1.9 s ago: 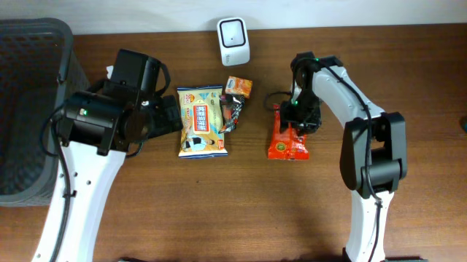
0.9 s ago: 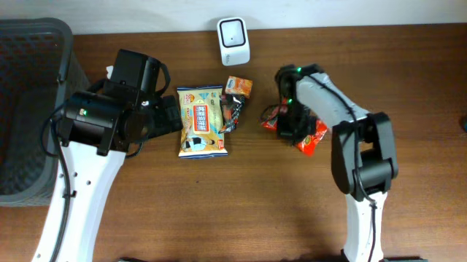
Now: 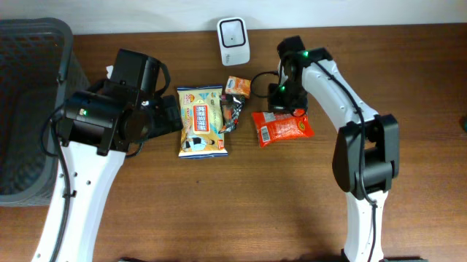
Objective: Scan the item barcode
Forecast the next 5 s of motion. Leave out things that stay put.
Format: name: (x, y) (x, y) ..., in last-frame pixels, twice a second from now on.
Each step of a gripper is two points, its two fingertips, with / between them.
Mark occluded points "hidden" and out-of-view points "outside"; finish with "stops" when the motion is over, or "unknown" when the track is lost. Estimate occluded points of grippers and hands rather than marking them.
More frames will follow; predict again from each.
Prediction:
red snack bag: (282, 127) (265, 130) (265, 129) (268, 131) (275, 135) (282, 137) (287, 141) (270, 98) (253, 54) (237, 38) (221, 40)
robot's right gripper: (275, 112)/(275, 112) (263, 131)/(263, 131) (284, 103)/(317, 108) (269, 119)/(284, 120) (334, 88)/(334, 88) (276, 124)/(287, 125) (278, 126)/(295, 148) (282, 137)/(284, 140) (264, 73)/(265, 73) (240, 45)/(240, 45) (227, 42)/(227, 43)

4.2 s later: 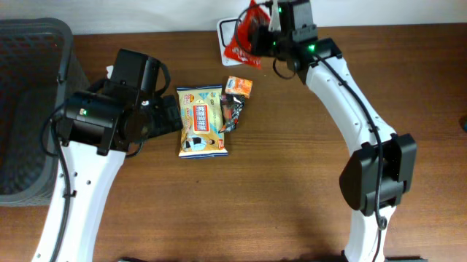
red snack bag: (246, 36) (230, 39) (293, 53) (448, 100) (444, 115) stops
dark foil snack packet: (231, 113) (231, 113) (231, 113) (231, 113) (231, 113) (231, 113) (231, 113) (232, 92) (232, 50) (290, 65) (388, 121)
robot's right gripper: (252, 37)/(252, 37) (232, 42)/(232, 43) (256, 41)/(256, 41) (454, 93)/(455, 94) (444, 106)/(460, 122) (231, 100)/(261, 101) (221, 111)/(235, 111) (236, 112)/(236, 112) (228, 29)/(229, 29) (298, 32)/(298, 32) (452, 130)/(461, 141)

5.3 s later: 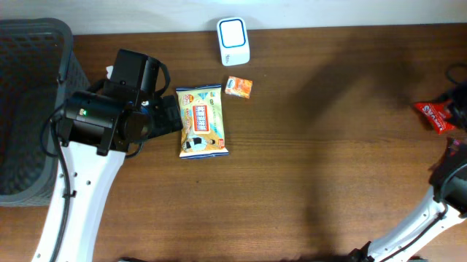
small orange packet: (239, 87) (239, 90) (240, 97) (240, 104) (240, 92) (238, 58) (252, 31) hidden (385, 72) (456, 122) (453, 131)
robot's right gripper: (428, 100)/(439, 115) (233, 82)/(252, 72) (247, 103)/(262, 99) (245, 105)/(254, 103) (248, 78)/(248, 78) (241, 62)/(242, 62) (262, 28)/(262, 28) (241, 28)/(242, 27) (438, 90)/(438, 91) (446, 120)/outside (324, 67)/(350, 80)

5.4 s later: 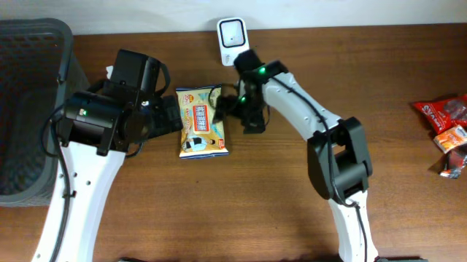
yellow wet wipes pack: (202, 122) (202, 122) (202, 122) (244, 127) (245, 125) (245, 117) (245, 117) (245, 117) (245, 118) (247, 120) (233, 109)
robot's left gripper: (127, 130)/(170, 117) (127, 130)/(170, 117) (127, 130)/(170, 117) (127, 130)/(170, 117) (127, 130)/(170, 117) (127, 130)/(170, 117) (127, 129)/(170, 116) (211, 104)/(211, 104) (205, 127)/(205, 127) (192, 114)/(222, 107) (223, 119)/(223, 119)
robot's right gripper: (214, 124)/(243, 133) (272, 142)/(272, 142) (212, 141)/(227, 142) (283, 105)/(296, 106) (249, 145)/(274, 147) (243, 110)/(250, 111) (285, 111)/(317, 118) (257, 110)/(257, 110) (273, 120)/(273, 120) (268, 124)/(296, 130) (265, 117)/(293, 123)

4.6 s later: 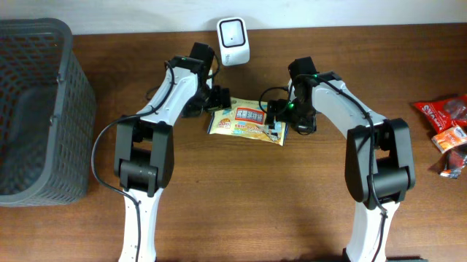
yellow wet wipes pack: (248, 121) (229, 106) (172, 96) (228, 116) (230, 119) (228, 121) (236, 118) (242, 117) (242, 117) (242, 117) (237, 118)
robot's left gripper: (200, 115)/(229, 109) (207, 100)/(207, 100) (154, 89)/(154, 89) (238, 96)/(273, 97) (182, 97)/(182, 97) (195, 102)/(195, 102) (195, 120)/(205, 120) (173, 105)/(206, 102) (183, 100)/(200, 98) (194, 108)/(217, 103) (200, 124)/(200, 124)
robot's right gripper: (267, 123)/(296, 129) (265, 118)/(294, 124) (291, 115)/(322, 123) (300, 118)/(335, 126) (240, 111)/(248, 112) (250, 116)/(267, 118) (239, 127)/(258, 130) (251, 119)/(281, 123) (254, 114)/(286, 118) stops

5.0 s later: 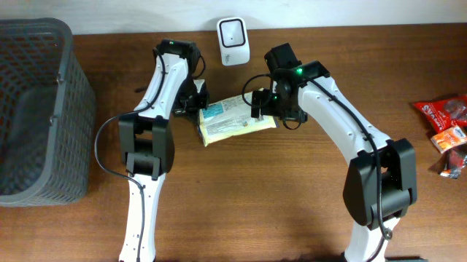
yellow wet wipes pack: (237, 118) (229, 121) (230, 120) (231, 121) (231, 121) (232, 122) hidden (203, 109) (203, 109) (216, 90) (237, 61)
robot's left gripper: (200, 124)/(200, 124) (188, 115)/(195, 115) (189, 109)/(189, 109) (176, 108)/(191, 106) (189, 114)/(214, 109) (196, 92)/(196, 92) (159, 73)/(159, 73) (223, 114)/(257, 123) (118, 82)/(153, 67) stops
robot's right gripper: (256, 113)/(288, 116) (250, 111)/(280, 115) (237, 120)/(238, 120) (249, 123)/(278, 124) (274, 118)/(306, 122) (274, 117)/(305, 121) (273, 117)/(304, 121) (288, 119)/(319, 125) (192, 113)/(214, 94) (213, 103)/(213, 103) (247, 38)/(249, 38)

